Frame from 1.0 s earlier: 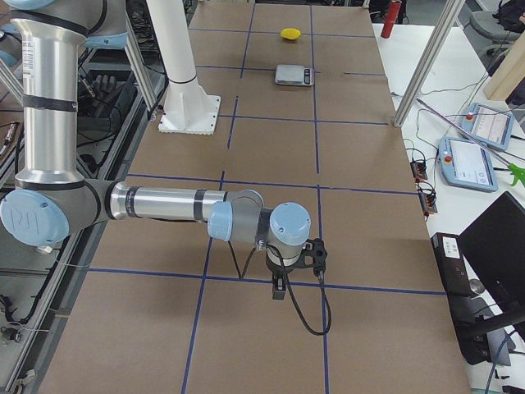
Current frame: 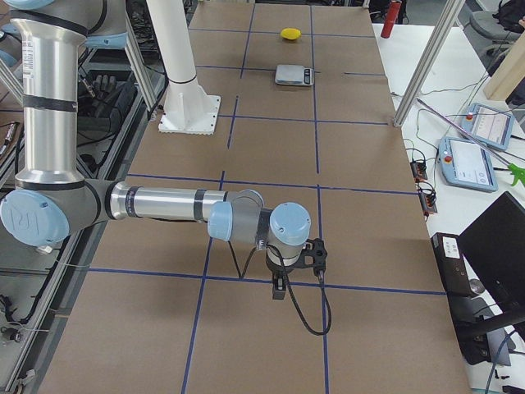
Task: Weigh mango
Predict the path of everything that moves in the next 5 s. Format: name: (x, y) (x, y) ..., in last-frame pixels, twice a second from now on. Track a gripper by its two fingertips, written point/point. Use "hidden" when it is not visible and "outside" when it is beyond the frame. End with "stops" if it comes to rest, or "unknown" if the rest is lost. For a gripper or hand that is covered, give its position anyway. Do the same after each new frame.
yellow mango: (290, 34) (290, 34) (290, 34) (290, 34) (290, 34) (290, 34) (290, 34) (290, 34) (290, 45) (290, 56) (291, 64)
right gripper: outside outside outside (291, 25)/(291, 20) (290, 31)/(290, 26) (290, 34)/(290, 29) (290, 36)/(290, 31) (290, 38)/(290, 33) (290, 49)/(290, 44) (290, 61)/(290, 55) (291, 65)/(291, 59)

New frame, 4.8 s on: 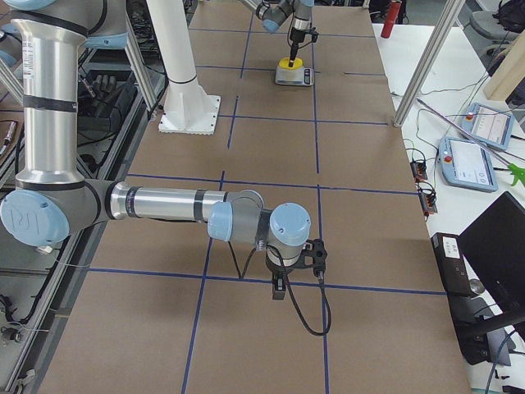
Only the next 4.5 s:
right gripper: (290, 67)/(290, 62) (292, 62)/(292, 56) (293, 57)/(293, 51) (293, 49)/(293, 43) (287, 28)/(287, 23) (281, 12)/(281, 7) outside outside outside outside

